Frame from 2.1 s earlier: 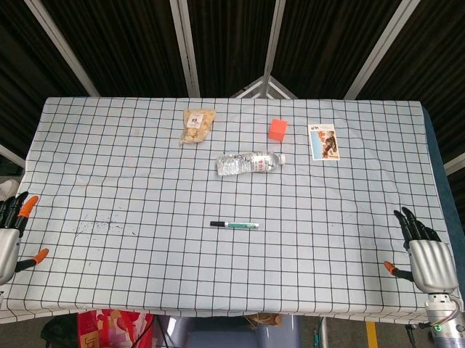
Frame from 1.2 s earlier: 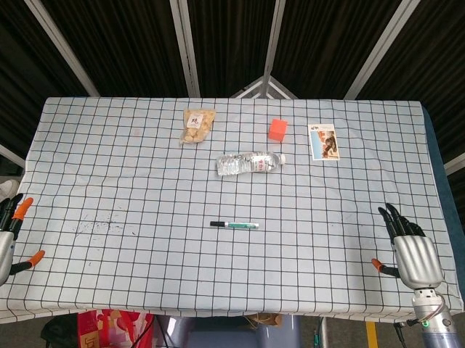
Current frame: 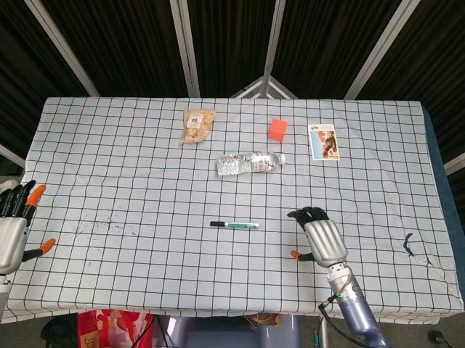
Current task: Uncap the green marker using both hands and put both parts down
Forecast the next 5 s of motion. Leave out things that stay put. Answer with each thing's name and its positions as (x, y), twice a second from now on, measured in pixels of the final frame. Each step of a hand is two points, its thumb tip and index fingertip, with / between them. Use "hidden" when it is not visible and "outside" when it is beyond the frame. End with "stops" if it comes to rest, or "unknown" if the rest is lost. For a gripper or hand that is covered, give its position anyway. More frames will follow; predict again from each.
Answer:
black marker cap: (217, 224) (217, 224) (217, 224) (217, 224) (217, 224) (217, 224) (218, 224) (218, 225) (218, 228) (218, 224) (221, 212)
left robot hand: (54, 240)/(44, 186) (56, 236)/(46, 182) (55, 233)/(46, 179) (53, 231)/(43, 177) (51, 231)/(42, 176) (50, 230)/(40, 176) (48, 230)/(38, 175) (47, 230)/(36, 175) stops
right robot hand: (292, 252)/(288, 215) (259, 250)/(253, 218) (244, 239)/(239, 214) (238, 235)/(235, 217) (236, 233)/(234, 218) (237, 231)/(235, 220) (239, 230)/(238, 220) (242, 230)/(242, 221) (244, 231)/(244, 223) (243, 230)/(243, 223) (243, 224)/(246, 219)

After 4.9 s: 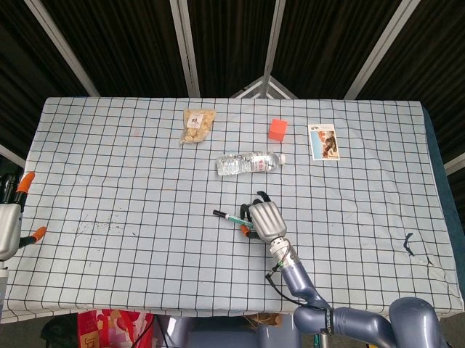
green marker: (239, 220) (244, 211) (265, 198) (280, 189) (262, 204) (230, 210) (220, 211) (208, 207) (204, 204) stops
black marker cap: (219, 214) (228, 204) (248, 186) (259, 176) (235, 191) (205, 200) (194, 203) (182, 199) (177, 196) stops
left robot hand: (45, 228)/(33, 173) (48, 226)/(37, 173) (65, 224)/(58, 171) (103, 225)/(100, 173) (128, 223)/(126, 173) (128, 220)/(131, 179) (114, 209)/(119, 174) (142, 208)/(149, 173) (163, 207)/(170, 176) (173, 207)/(179, 181) (179, 206)/(182, 186)
right robot hand: (242, 226)/(243, 219) (246, 215)/(259, 219) (266, 202)/(280, 209) (283, 195)/(301, 204) (269, 211)/(290, 218) (236, 214)/(256, 220) (223, 214)/(242, 218) (214, 211)/(235, 215) (211, 207)/(232, 212) stops

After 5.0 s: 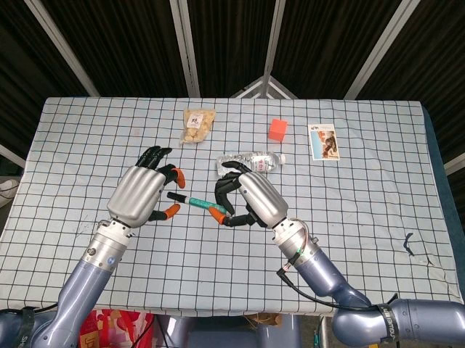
green marker: (203, 204) (204, 204) (204, 203) (205, 202) (204, 203) (205, 203) (209, 200) (218, 196) (235, 197) (245, 207) (247, 221)
black marker cap: (177, 197) (177, 196) (177, 196) (178, 195) (178, 196) (177, 196) (174, 194) (167, 192) (149, 191) (140, 199) (148, 209)
left robot hand: (179, 206)/(182, 186) (180, 204)/(184, 190) (179, 202)/(180, 191) (178, 200)/(179, 191) (179, 201)/(180, 191) (179, 201)/(180, 191) (175, 199)/(176, 190) (167, 197)/(169, 188) (149, 196)/(150, 186) (140, 203)/(141, 194) (148, 213)/(149, 204)
right robot hand: (210, 208)/(232, 213) (211, 207)/(233, 212) (211, 206)/(233, 211) (211, 206)/(233, 211) (211, 206)/(234, 212) (212, 206)/(235, 211) (217, 203)/(241, 209) (226, 199)/(250, 205) (243, 198)/(267, 206) (253, 209)/(276, 217) (254, 223)/(273, 231)

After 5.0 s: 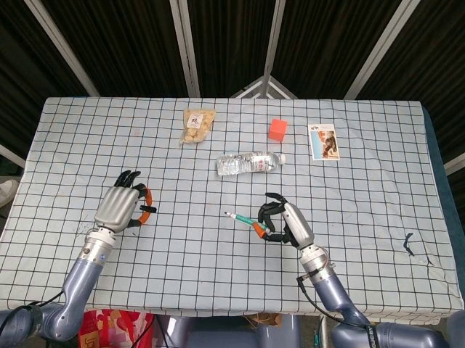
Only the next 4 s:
green marker: (247, 221) (242, 233) (238, 229) (233, 231) (232, 238) stops
black marker cap: (148, 209) (154, 211) (163, 207) stops
left robot hand: (148, 213)/(149, 204) (154, 215)/(155, 207) (163, 218)/(171, 195) (153, 212)/(161, 186) (143, 209)/(150, 179) (133, 216)/(140, 183) (115, 231)/(120, 195) (92, 236)/(94, 199) (86, 238)/(86, 199)
right robot hand: (254, 223)/(273, 231) (247, 235)/(263, 241) (243, 231)/(259, 236) (241, 229)/(254, 233) (248, 230)/(252, 220) (278, 230)/(277, 202) (332, 233)/(333, 204) (379, 252)/(384, 223) (381, 254)/(392, 215)

